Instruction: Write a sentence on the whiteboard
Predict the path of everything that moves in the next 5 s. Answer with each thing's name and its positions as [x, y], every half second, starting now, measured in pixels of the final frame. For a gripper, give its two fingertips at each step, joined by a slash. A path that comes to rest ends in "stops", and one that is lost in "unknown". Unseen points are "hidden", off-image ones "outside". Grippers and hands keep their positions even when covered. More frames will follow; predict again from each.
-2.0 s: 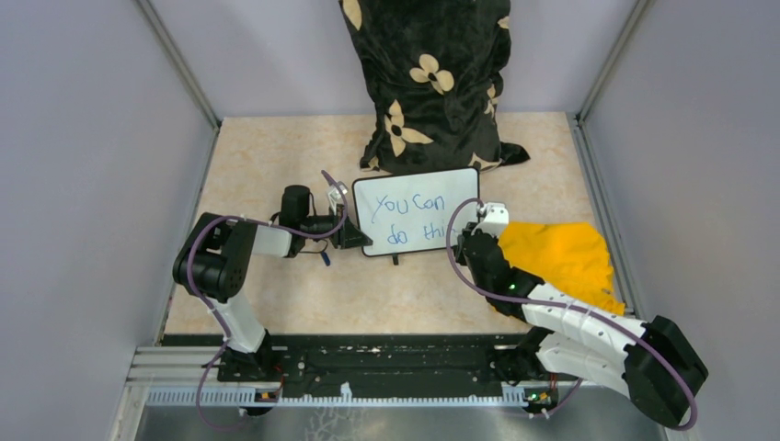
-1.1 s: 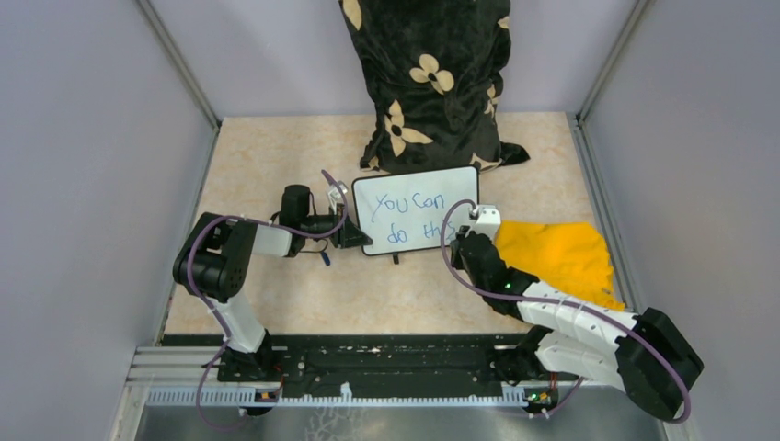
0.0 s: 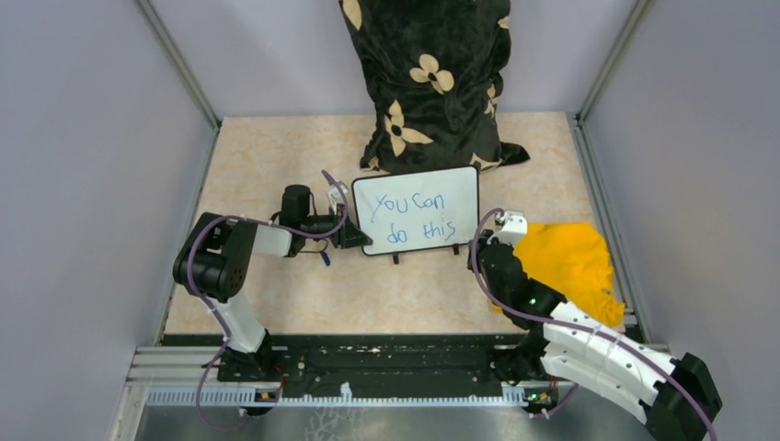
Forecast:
robot's left gripper: [370, 239]/[372, 241] [370, 239]/[372, 241] [370, 239]/[372, 241] [370, 240]/[372, 241] [370, 240]/[372, 241] [370, 239]/[372, 241] [369, 238]/[373, 242] [358, 224]/[372, 234] [289, 217]/[318, 205] [288, 231]/[316, 214] [296, 241]/[325, 227]

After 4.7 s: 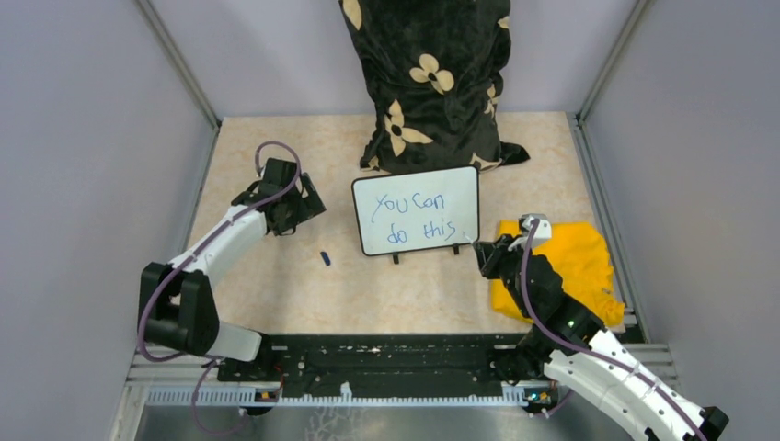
blue marker cap: [325, 258] [325, 258] [325, 258] [325, 258] [325, 258] [323, 259] [322, 254] [320, 242] stops
robot's left gripper: [291, 226]/[320, 210] [299, 245]/[328, 231] [309, 251]/[333, 240] [315, 259]/[336, 250] [316, 258]/[329, 253] [317, 257]/[323, 254] [319, 251]/[322, 250] [317, 240]/[325, 238] [300, 232]/[332, 224] [304, 239]/[335, 232] [305, 244]/[326, 239]

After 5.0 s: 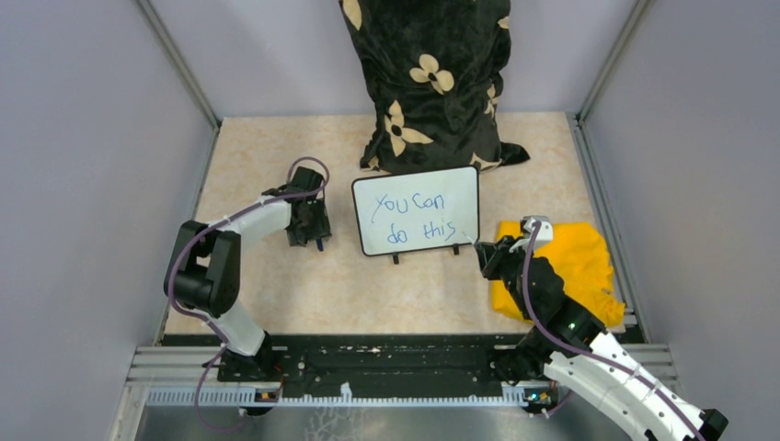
blue marker cap: [319, 244] [319, 244] [317, 244] [317, 244] [317, 244] [317, 244] [317, 246] [317, 248] [324, 227] [335, 194] [356, 159]
white marker: [478, 244] [478, 244] [478, 244] [478, 244] [478, 244] [478, 244] [478, 244] [478, 244] [472, 237] [463, 227] [455, 203]
robot's left gripper: [305, 244]/[326, 239] [307, 244]/[321, 240] [308, 243]/[321, 240] [309, 244]/[322, 240] [311, 245]/[324, 241] [313, 246]/[323, 243] [315, 246]/[319, 245] [317, 245]/[317, 245] [312, 221]/[312, 221] [331, 192]/[331, 192] [357, 156]/[357, 156]
robot's right gripper: [478, 242]/[481, 242] [478, 242]/[481, 242] [478, 242]/[481, 242] [478, 242]/[481, 243] [478, 242]/[481, 242] [478, 242]/[481, 242] [478, 242]/[481, 242] [478, 242]/[481, 243] [479, 243]/[482, 244] [467, 230]/[470, 230] [450, 198]/[453, 197]

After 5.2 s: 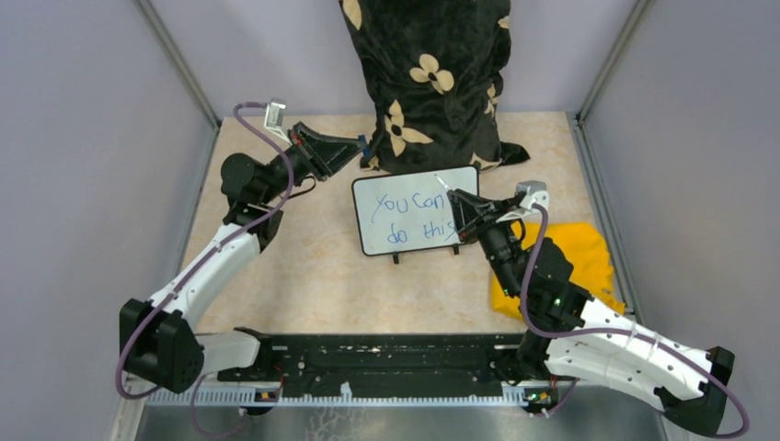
blue marker cap: [364, 146] [369, 137] [346, 102] [321, 103] [322, 104] [321, 100] [307, 97] [302, 100] [316, 103] [321, 107] [321, 110]
white marker: [452, 192] [447, 169] [463, 137] [444, 129] [440, 127] [431, 132] [407, 137] [382, 144] [370, 155] stops
robot's left gripper: [365, 143]/[365, 143] [367, 130]/[367, 130] [345, 97]/[345, 97] [311, 104]/[311, 104] [329, 101]/[329, 101] [331, 98]/[331, 98] [302, 97]/[302, 97] [296, 94]/[296, 94] [314, 101]/[314, 101] [320, 103]/[320, 103] [322, 106]/[322, 106]
robot's right gripper: [450, 190]/[454, 189] [449, 166]/[452, 166] [461, 133]/[464, 132] [440, 131]/[443, 129] [451, 114]/[455, 112] [425, 134]/[429, 132] [409, 121]/[413, 118] [380, 149]/[383, 145] [373, 154]/[377, 151] [370, 156]/[374, 152] [365, 158]/[369, 155]

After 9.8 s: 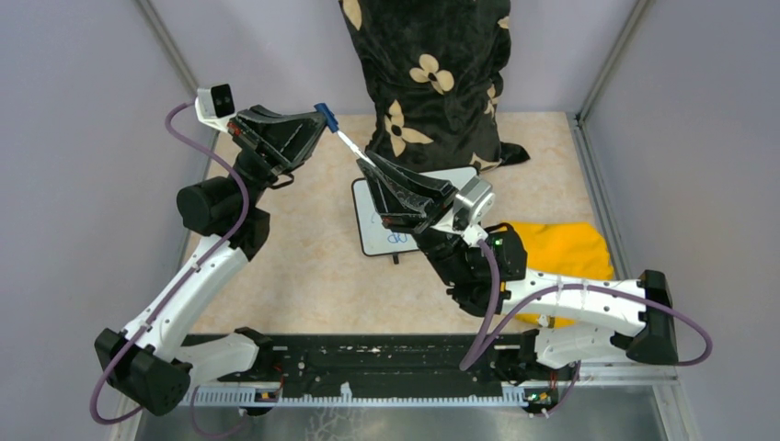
blue marker cap: [327, 117] [328, 118] [328, 121] [328, 118] [329, 119] [332, 117] [335, 116] [337, 114] stops
white marker: [361, 156] [357, 155] [356, 155] [354, 152] [352, 150] [353, 149] [355, 147] [356, 145] [357, 144] stops
robot's left gripper: [325, 113]/[325, 113] [327, 114]/[327, 114] [327, 116]/[327, 116] [327, 114]/[327, 114] [328, 115]/[328, 115] [332, 114]/[332, 114] [334, 112]/[334, 112] [338, 111]/[338, 111] stops
robot's right gripper: [363, 156]/[366, 152] [358, 155]/[363, 152] [356, 153]/[360, 150] [353, 150]/[357, 147] [351, 147]/[355, 145] [353, 146]/[357, 143] [353, 144]/[358, 142] [356, 143]/[360, 141] stops

